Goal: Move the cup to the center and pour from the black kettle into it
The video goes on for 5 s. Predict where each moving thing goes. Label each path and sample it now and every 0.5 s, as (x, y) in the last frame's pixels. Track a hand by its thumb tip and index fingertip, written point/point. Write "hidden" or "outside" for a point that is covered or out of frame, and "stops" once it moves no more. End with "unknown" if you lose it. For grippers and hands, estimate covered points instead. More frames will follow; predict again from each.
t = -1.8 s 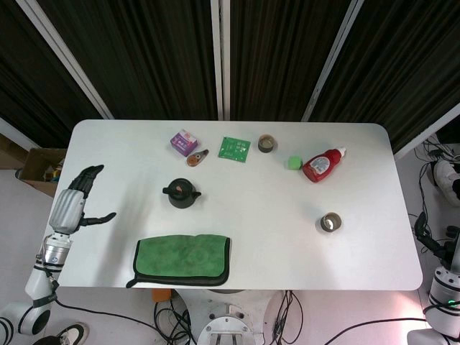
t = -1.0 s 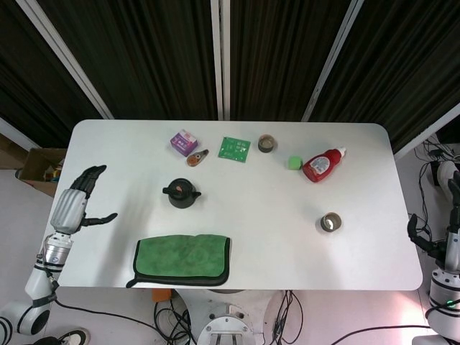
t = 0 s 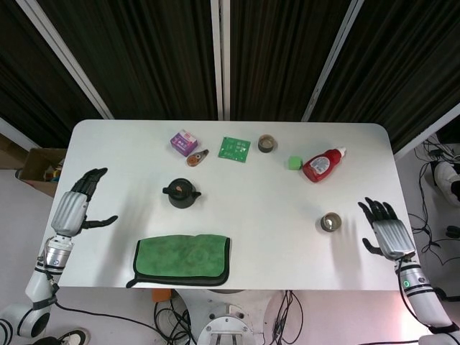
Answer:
small grey cup: (331, 222) (331, 222) (331, 222) (331, 222) (332, 222) (328, 219) (304, 209) (267, 202) (244, 200) (237, 199) (236, 199)
left robot hand: (117, 216)/(107, 169) (116, 215)/(106, 168) (114, 215)/(103, 167) (114, 216)/(103, 168) (114, 216)/(104, 169) (114, 216)/(103, 169) (111, 216)/(101, 169) (106, 215)/(94, 168) (104, 214)/(90, 167) stops
right robot hand: (364, 239)/(359, 203) (348, 236)/(338, 200) (331, 234)/(321, 203) (332, 231)/(325, 209) (335, 231)/(329, 210) (331, 229)/(326, 208) (308, 218)/(300, 197) (271, 210)/(261, 190) (248, 208)/(236, 188) (242, 208)/(229, 188) (243, 211)/(224, 182)

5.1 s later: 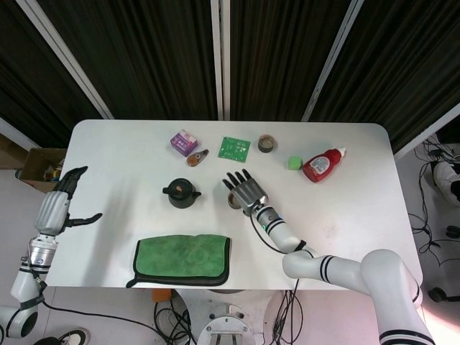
black kettle: (182, 193) (182, 193) (182, 193) (182, 193) (182, 193) (182, 193) (182, 193) (182, 193) (178, 195) (176, 197) (177, 204)
left robot hand: (102, 214)/(88, 167) (109, 214)/(99, 167) (133, 212)/(134, 166) (157, 211)/(170, 170) (167, 212)/(179, 176) (172, 213)/(177, 182) (172, 213)/(174, 183) (173, 214)/(173, 184) (174, 215)/(173, 185) (175, 213)/(173, 185) (177, 210)/(178, 185)
right robot hand: (244, 212)/(223, 180) (282, 199)/(270, 160) (344, 208)/(350, 163) (370, 214)/(385, 167) (373, 213)/(390, 167) stops

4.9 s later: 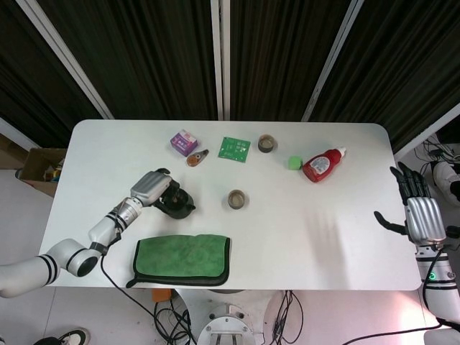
black kettle: (177, 203) (177, 204) (175, 203) (173, 201) (172, 199) (171, 198) (168, 195) (169, 195) (166, 191) stops
left robot hand: (177, 210)/(178, 185) (180, 208)/(178, 185) (187, 207)/(177, 184) (189, 205)/(174, 183) (188, 202)/(172, 181) (187, 200)/(172, 180) (184, 197)/(170, 179) (183, 194)/(170, 178) (181, 190)/(169, 178) (181, 190)/(169, 178) (182, 189)/(173, 177)
right robot hand: (374, 212)/(391, 167) (374, 212)/(390, 167) (373, 213)/(389, 168) (373, 213)/(387, 169) (372, 214)/(386, 169) (371, 214)/(385, 170) stops

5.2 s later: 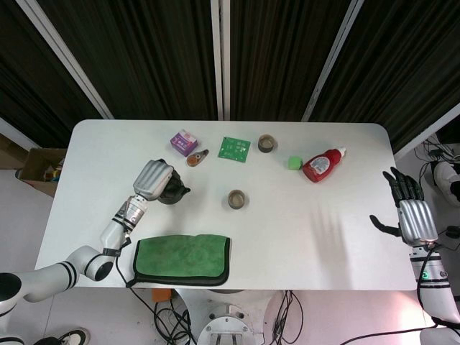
black kettle: (170, 189) (186, 188) (204, 188) (212, 188) (214, 187) (216, 185) stops
left robot hand: (183, 188)/(175, 176) (199, 188)/(196, 176) (217, 187)/(218, 177) (226, 187)/(228, 177) (228, 187)/(231, 178) (229, 187)/(233, 178) (229, 187)/(235, 179) (230, 188)/(237, 180) stops
right robot hand: (370, 216)/(383, 172) (372, 215)/(385, 171) (374, 214)/(389, 170) stops

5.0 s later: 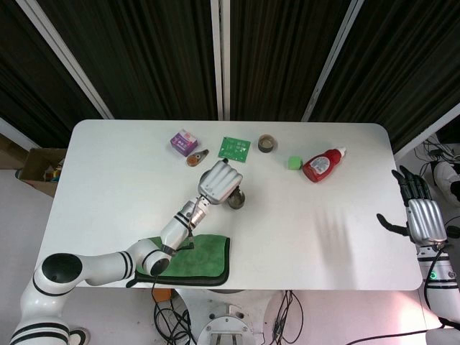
black kettle: (218, 183) (218, 183) (216, 183) (216, 183) (216, 182) (201, 178) (169, 181) (157, 187) (156, 192) stops
left robot hand: (230, 188)/(239, 181) (230, 188)/(238, 181) (228, 187)/(236, 180) (228, 186)/(234, 178) (230, 181)/(230, 170) (214, 176)/(205, 161) (181, 178)/(169, 164) (169, 184)/(157, 171) (169, 189)/(157, 176) stops

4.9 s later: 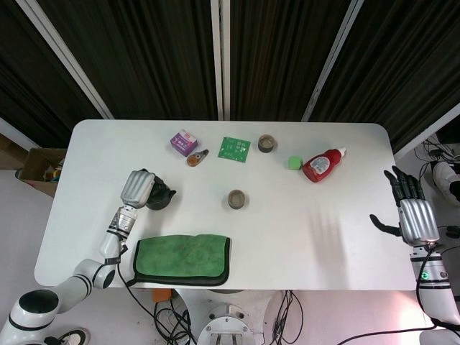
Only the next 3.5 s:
left robot hand: (170, 192)/(159, 179) (173, 193)/(160, 180) (175, 198)/(160, 180) (177, 198)/(162, 180) (177, 197)/(162, 178) (177, 196)/(163, 175) (172, 188)/(164, 151) (102, 219)/(89, 173)
right robot hand: (370, 215)/(385, 171) (371, 216)/(385, 171) (369, 216)/(384, 171) (370, 215)/(384, 171) (370, 215)/(384, 171) (371, 215)/(385, 171) (372, 216)/(387, 171) (403, 241)/(423, 201)

